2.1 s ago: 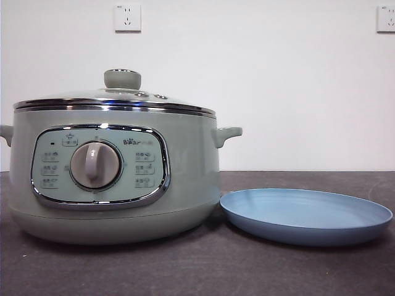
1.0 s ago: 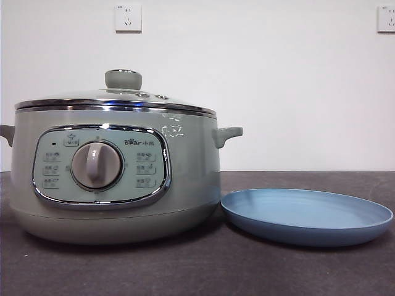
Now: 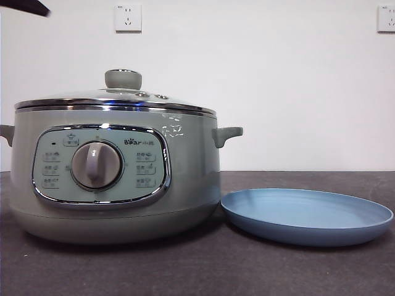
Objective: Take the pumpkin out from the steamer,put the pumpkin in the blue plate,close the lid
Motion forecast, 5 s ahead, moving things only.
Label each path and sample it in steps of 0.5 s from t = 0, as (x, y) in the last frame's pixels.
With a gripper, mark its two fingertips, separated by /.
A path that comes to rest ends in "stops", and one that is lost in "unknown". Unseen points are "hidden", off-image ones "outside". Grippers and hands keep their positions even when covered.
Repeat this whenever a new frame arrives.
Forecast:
glass lid with knob: (115, 100) (115, 100) (115, 100) (115, 100) (110, 81) (73, 2) hidden hidden hidden hidden hidden
orange pumpkin: hidden hidden hidden hidden hidden hidden hidden hidden hidden (194, 76) (293, 80)
left gripper: (49, 14)/(74, 0) (101, 44)/(137, 20) (104, 82)/(148, 73) (110, 88)/(145, 85) (103, 63)/(136, 59) outside outside outside outside outside outside
right gripper: outside (358, 0)/(386, 6) (358, 0)/(386, 6) (358, 0)/(386, 6) (352, 0)/(381, 6) (283, 0)/(318, 17) (175, 2)/(219, 38) (103, 65)/(160, 82) (110, 130)/(165, 136) (166, 76)/(222, 72) (263, 83)/(321, 74)

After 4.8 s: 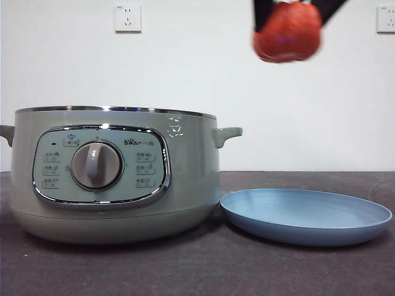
glass lid with knob: hidden hidden hidden hidden (85, 15) (103, 69) (114, 84) (115, 87) (116, 97) stops
orange pumpkin: (288, 31) (300, 138) (311, 196) (318, 200) stops
left gripper: outside outside outside outside outside (105, 50)/(137, 50) (114, 67)/(147, 67) (115, 70)/(148, 71) (112, 86)/(145, 85) (109, 69)/(149, 60) outside
right gripper: (258, 33)/(317, 27) (270, 142)/(327, 130) (280, 201)/(333, 185) (272, 150)/(332, 148) (302, 38)/(364, 50) (319, 31)/(383, 41) (320, 33)/(384, 42) (322, 35)/(386, 44) (324, 35)/(388, 44) (323, 33)/(388, 43) outside

